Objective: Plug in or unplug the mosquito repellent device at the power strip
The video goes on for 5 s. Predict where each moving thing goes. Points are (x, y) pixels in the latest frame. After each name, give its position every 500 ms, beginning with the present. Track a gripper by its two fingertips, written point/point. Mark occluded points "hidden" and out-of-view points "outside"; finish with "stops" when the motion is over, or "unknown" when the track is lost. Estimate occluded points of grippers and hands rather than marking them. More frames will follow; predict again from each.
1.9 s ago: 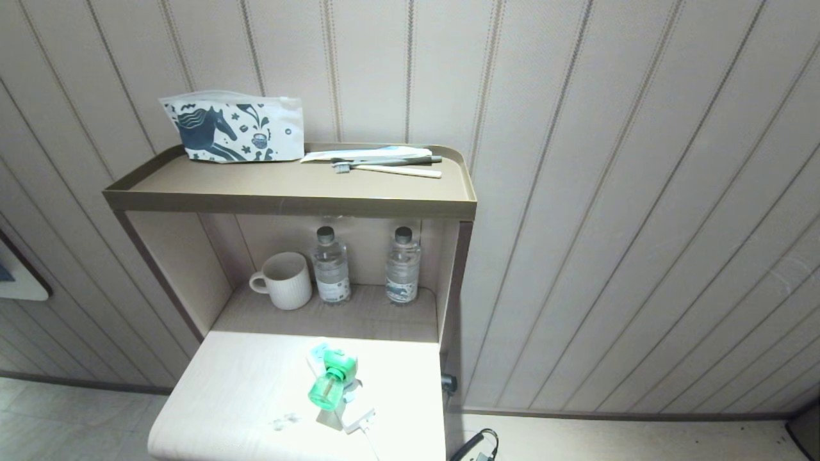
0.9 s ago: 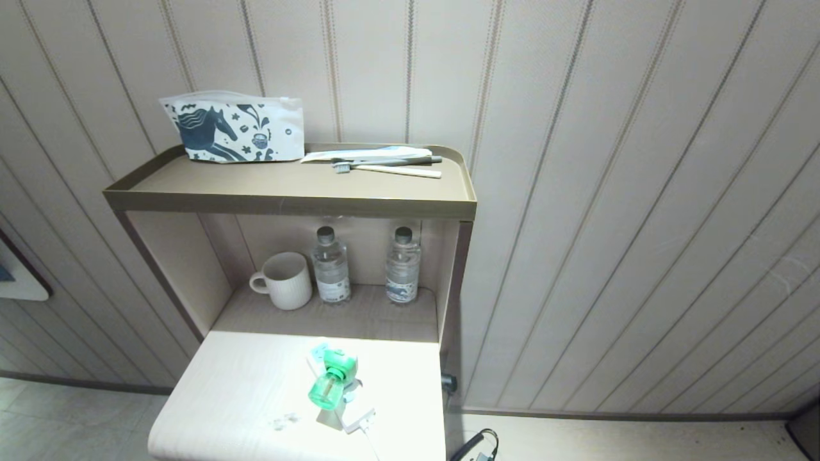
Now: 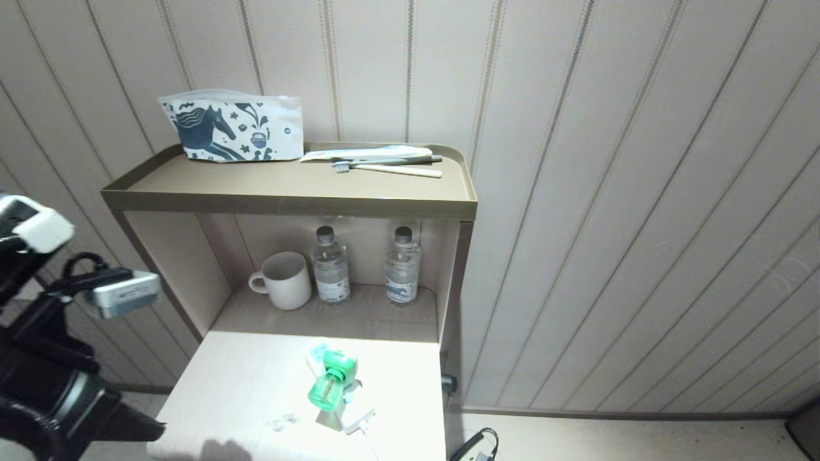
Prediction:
robot's left gripper: (154, 424)/(155, 425) (255, 395)/(274, 411) (295, 388)/(336, 414) (309, 363)/(355, 393) (318, 350)/(366, 378) (322, 357)/(359, 379) (327, 361)/(352, 376) (324, 366)/(349, 381) (319, 370)/(344, 386) (321, 369)/(347, 383) (327, 364)/(354, 377)
robot's right gripper: outside outside outside outside outside outside outside outside outside (639, 424)/(640, 423) (497, 445)/(499, 444)

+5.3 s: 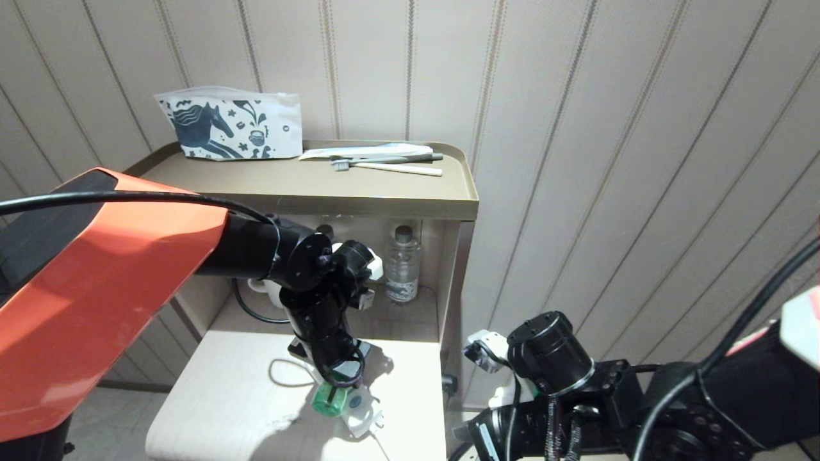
green and white mosquito repellent device: (337, 382) (341, 382) (344, 381) (346, 383) (346, 382) (346, 381) (338, 370) (323, 364) (251, 404) (186, 439) (141, 448)
white and blue power strip: (345, 394) (349, 394) (350, 395) (352, 396) (352, 396) (352, 396) (356, 397) (363, 398) (366, 399) stops
robot's left gripper: (331, 366)/(358, 378) (333, 367)/(361, 377) (336, 368)/(365, 378) (338, 371)/(366, 380) (338, 371)/(366, 381) (338, 367)/(367, 377) (333, 356)/(362, 366) (315, 346)/(347, 356) (220, 424)/(257, 436) (168, 427)/(211, 430) (127, 443)/(173, 441)
robot's right gripper: (457, 439)/(458, 437) (391, 420)/(393, 419) (374, 437)/(376, 436) (368, 431)/(369, 430) (364, 424)/(366, 423) (371, 427)/(372, 426) (377, 431)/(378, 430) (380, 430)/(381, 428) (382, 424)/(383, 423) (384, 395)/(386, 393) (442, 390)/(444, 389)

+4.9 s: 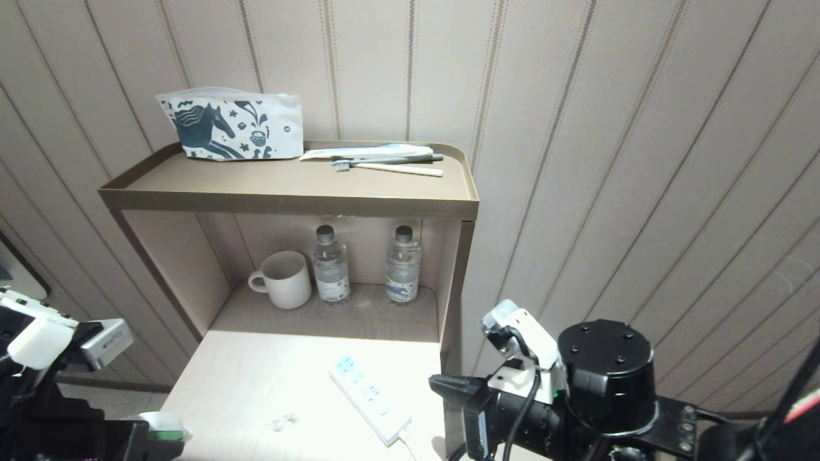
green and white mosquito repellent device: (154, 447) (60, 455) hidden hidden hidden (18, 452) (24, 454) (32, 454) hidden (4, 458) (20, 459)
robot's left gripper: (132, 442)/(177, 441) (24, 460)/(82, 456) outside outside outside outside outside outside outside outside outside
robot's right gripper: (432, 389)/(434, 387) (528, 360)/(530, 358) outside outside outside outside outside outside outside stops

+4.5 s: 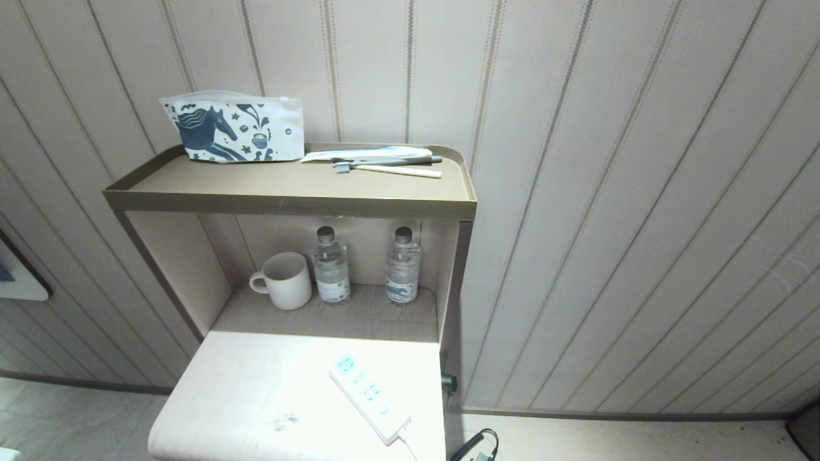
green and white mosquito repellent device: (4, 458) (21, 459) (31, 460) (31, 460) (31, 460) (31, 460) hidden hidden hidden (137, 207) (155, 205)
white and blue power strip: (370, 400) (369, 388) (367, 371) (363, 342) (359, 304) (356, 274) (354, 258) stops
robot's left gripper: outside outside outside outside outside outside outside outside (10, 201)/(69, 201) (119, 186)/(168, 187) (115, 167)/(184, 174)

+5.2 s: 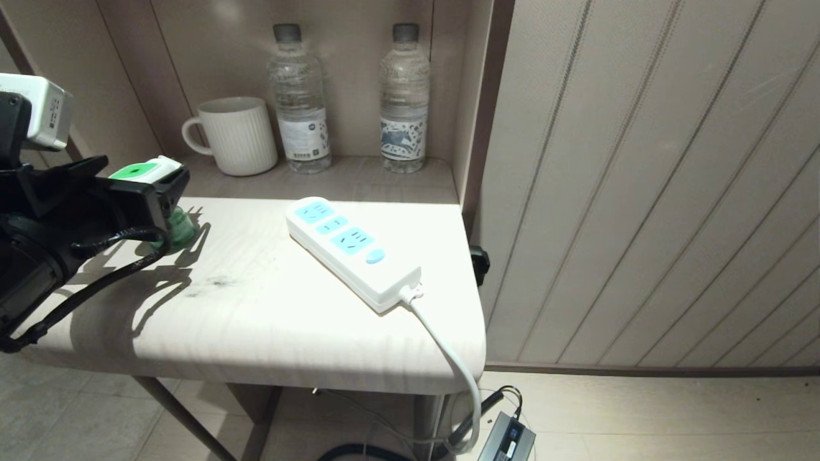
robot's left gripper: (97, 154)/(181, 163) (40, 134)/(152, 145) outside/(63, 96) outside outside outside outside outside outside outside outside

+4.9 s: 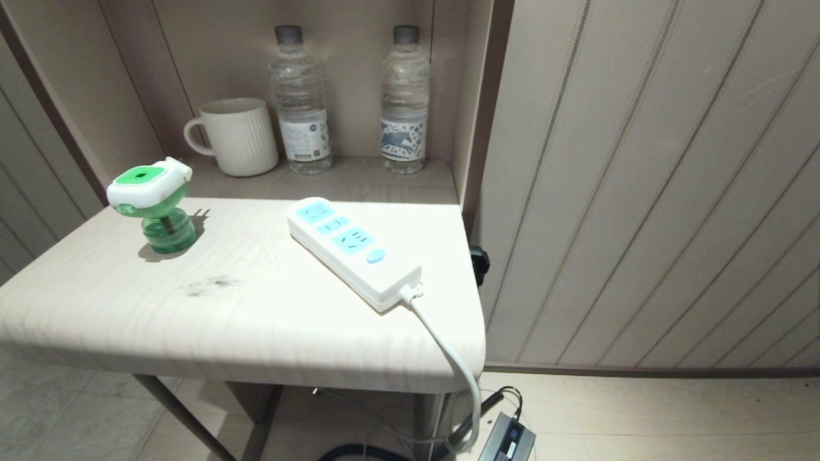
green and white mosquito repellent device: (154, 205) (154, 205) (154, 205) (154, 205) (154, 205) (154, 205) (155, 205) (141, 200) (116, 191) (50, 223) (19, 250)
robot's left gripper: outside outside outside/(90, 188) (37, 176)/(136, 180) (77, 166)/(170, 166) (101, 166)/(190, 166) (112, 165)/(199, 166) (137, 166)/(183, 166) (112, 152)/(162, 153) (13, 152)/(75, 155) outside/(58, 196)

